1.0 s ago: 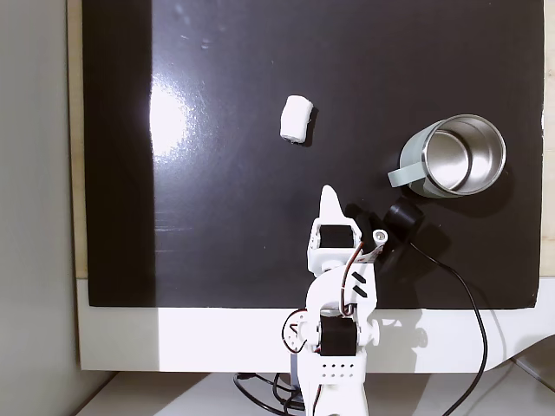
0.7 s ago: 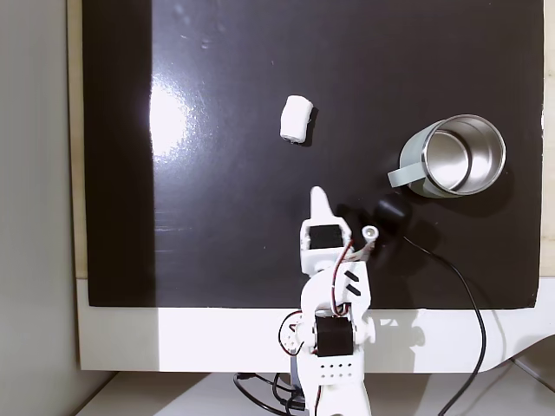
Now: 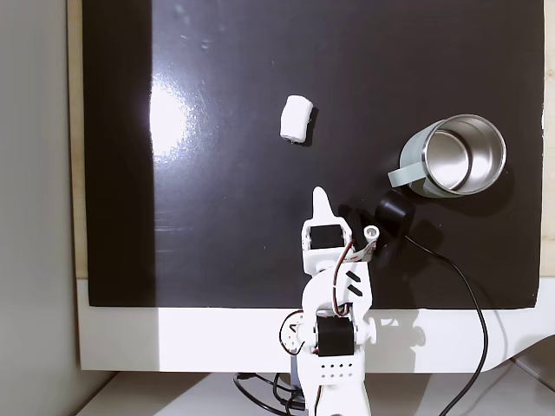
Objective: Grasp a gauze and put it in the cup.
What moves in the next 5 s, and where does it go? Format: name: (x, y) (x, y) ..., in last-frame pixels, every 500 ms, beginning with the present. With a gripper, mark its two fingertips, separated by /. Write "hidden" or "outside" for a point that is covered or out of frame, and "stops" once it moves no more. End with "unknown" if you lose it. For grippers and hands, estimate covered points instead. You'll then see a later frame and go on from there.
white gauze roll: (296, 119) (296, 119) (296, 119) (296, 119) (296, 119) (296, 119) hidden hidden hidden hidden (503, 146)
gripper: (323, 189)/(323, 189) (314, 189)/(314, 188) (320, 169)/(317, 159) (335, 152)/(318, 126) (327, 138)/(293, 107) (319, 129)/(286, 100) (303, 133)/(274, 111) (302, 131)/(297, 127) (303, 110)/(297, 105) (415, 119)/(412, 111) (516, 145)/(519, 136)

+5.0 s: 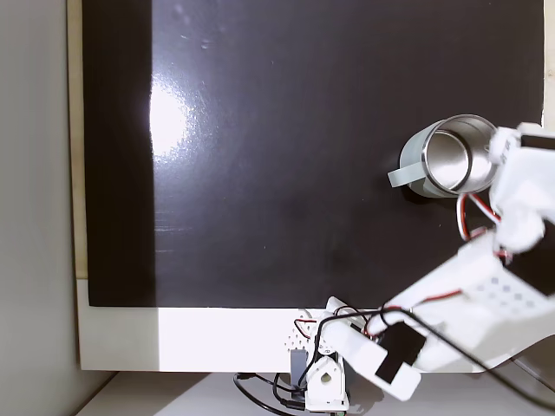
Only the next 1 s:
white gauze roll: (503, 146) (482, 146) (473, 156)
gripper: (515, 143)/(518, 134) (491, 147)/(493, 139) (483, 156)/(485, 148)

